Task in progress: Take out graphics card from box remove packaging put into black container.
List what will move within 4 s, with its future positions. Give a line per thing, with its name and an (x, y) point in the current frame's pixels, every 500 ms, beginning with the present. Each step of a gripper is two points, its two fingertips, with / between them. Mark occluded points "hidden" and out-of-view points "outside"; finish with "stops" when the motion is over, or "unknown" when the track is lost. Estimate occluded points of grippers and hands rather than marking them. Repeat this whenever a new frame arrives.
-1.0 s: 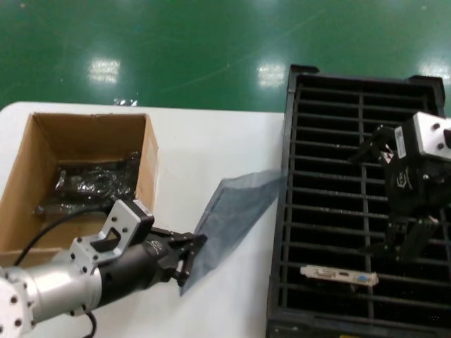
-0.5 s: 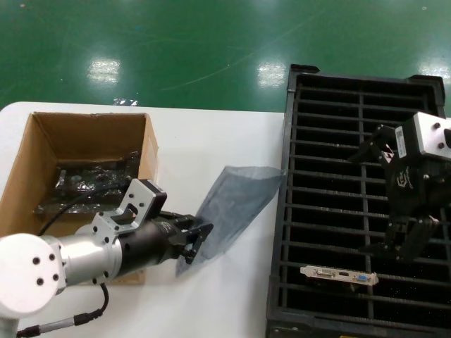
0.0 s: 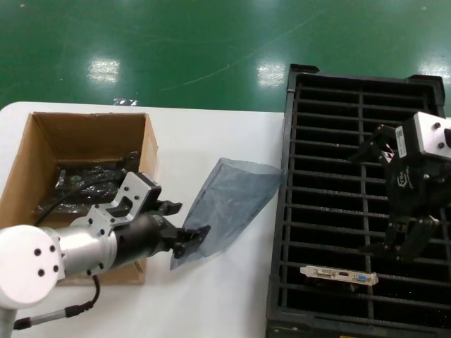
blue-gray anti-static bag: (227, 208) (212, 235) (212, 252) (220, 262) stops
robot's left gripper: (185, 210)/(202, 224) (142, 198)/(179, 227) (144, 196)/(192, 237) (125, 141)/(169, 204) (134, 102)/(176, 174) (148, 114)/(200, 180) (140, 126)/(203, 180) (113, 146)/(185, 183) (78, 184)/(153, 200)
robot's right gripper: (367, 256)/(354, 170) (367, 256)/(354, 170) (367, 256)/(354, 170) (367, 256)/(354, 170) (322, 252)/(316, 166) (252, 230)/(267, 145) (232, 193)/(273, 118) (269, 168)/(331, 118) (345, 186)/(418, 166)

